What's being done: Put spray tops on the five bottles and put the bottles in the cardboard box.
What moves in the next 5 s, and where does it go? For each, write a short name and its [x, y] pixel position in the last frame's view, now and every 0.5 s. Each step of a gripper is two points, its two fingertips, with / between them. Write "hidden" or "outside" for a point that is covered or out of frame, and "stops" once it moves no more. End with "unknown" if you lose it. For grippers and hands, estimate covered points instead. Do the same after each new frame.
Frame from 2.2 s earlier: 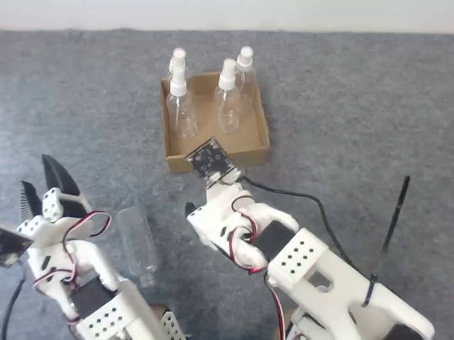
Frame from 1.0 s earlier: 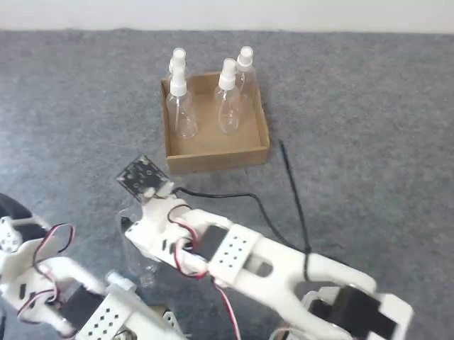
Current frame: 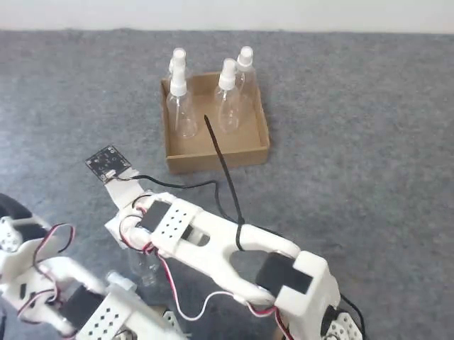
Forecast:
clear plastic bottle: [140, 244] [177, 226] [183, 226] [190, 224] [200, 212] [245, 199] [286, 189] [306, 185] [307, 189] [304, 191] [301, 192]
left gripper: [0, 216]/[0, 193] [0, 216]/[0, 193] [0, 216]/[0, 193] [9, 196]/[14, 171] [45, 169]/[71, 148] [51, 166]/[79, 147] [51, 166]/[79, 147] [51, 166]/[79, 147] [50, 166]/[78, 147] stops
right gripper: [126, 242]/[155, 230] [162, 227]/[187, 213] [167, 227]/[193, 214] [174, 223]/[201, 211] [184, 209]/[212, 200] [229, 193]/[258, 187] [271, 180]/[300, 181] [294, 173]/[322, 180] [299, 175]/[323, 190] [300, 176]/[320, 195] [302, 177]/[316, 200]

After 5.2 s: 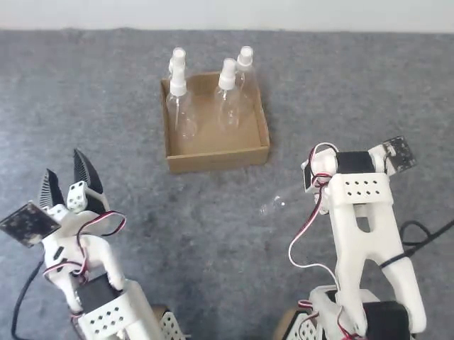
clear plastic bottle: [300, 193] [302, 195] [297, 217] [292, 239] [289, 252] stops
right gripper: [302, 177]/[314, 203] [304, 179]/[316, 204] [305, 183]/[320, 215] [306, 187]/[325, 226] [308, 191]/[333, 226] [313, 196]/[345, 210] [316, 204]/[351, 199] [309, 222]/[331, 207] [303, 239]/[312, 215] [297, 256]/[294, 225] [292, 268]/[282, 240]

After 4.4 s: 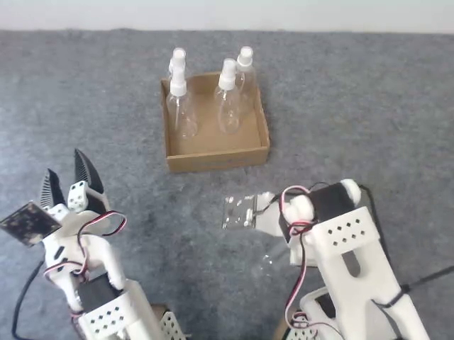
clear plastic bottle: [289, 252] [289, 252] [289, 252] [289, 252] [288, 250] [283, 242] [278, 237] [276, 229] stops
left gripper: [48, 168]/[76, 148] [48, 168]/[76, 148] [48, 168]/[76, 148] [48, 168]/[76, 148] [48, 168]/[76, 148] [50, 171]/[78, 150] [65, 181]/[93, 164] [75, 180]/[99, 169] [83, 187]/[108, 177] [92, 194]/[116, 185] [79, 221]/[101, 212]
right gripper: [298, 254]/[297, 221] [292, 268]/[282, 239] [293, 267]/[281, 240] [293, 267]/[281, 240] [290, 264]/[282, 239] [276, 254]/[285, 227] [267, 246]/[283, 224] [264, 237]/[284, 217] stops

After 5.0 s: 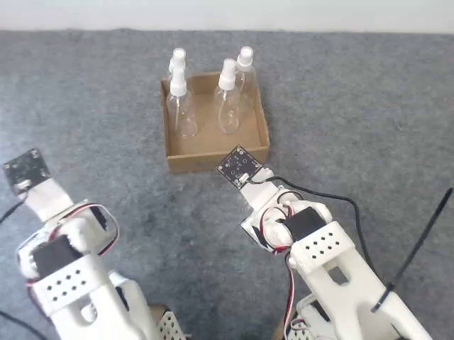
left gripper: [79, 221]/[101, 212] [84, 245]/[111, 237] [82, 265]/[115, 256] [106, 278]/[125, 272] [109, 281]/[122, 275] [95, 276]/[106, 272] [86, 271]/[107, 266] [97, 279]/[128, 269] [109, 289]/[134, 280] [115, 276]/[136, 273] [121, 263]/[139, 266]

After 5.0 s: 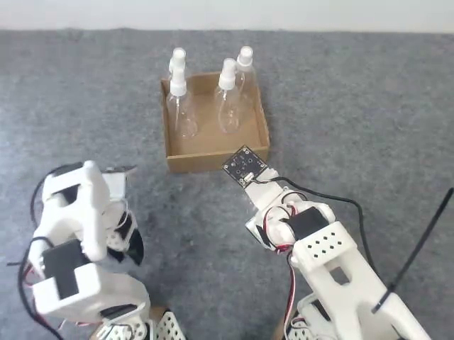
clear plastic bottle: [279, 228] [283, 225] stops
white spray top with tube: [133, 286] [133, 286] [133, 286] [135, 286] [140, 287] [141, 281] stops
left gripper: [121, 263]/[139, 266] [107, 244]/[129, 245] [98, 262]/[129, 257] [109, 291]/[135, 284] [128, 293]/[148, 289] [119, 269]/[130, 269] [95, 241]/[104, 242] [79, 225]/[88, 224] [75, 210]/[85, 207] [93, 209]/[110, 203] [97, 207]/[117, 199]
right gripper: [267, 236]/[287, 216] [271, 232]/[292, 213] stops

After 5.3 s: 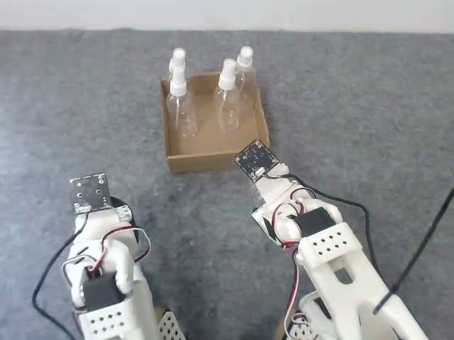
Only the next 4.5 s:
left gripper: [94, 204]/[113, 197] [103, 217]/[126, 212] [111, 227]/[137, 220] [121, 236]/[153, 226] [116, 227]/[146, 217] [121, 249]/[155, 240] [126, 260]/[158, 255] [120, 263]/[150, 258] [129, 265]/[150, 264] [132, 268]/[146, 268]

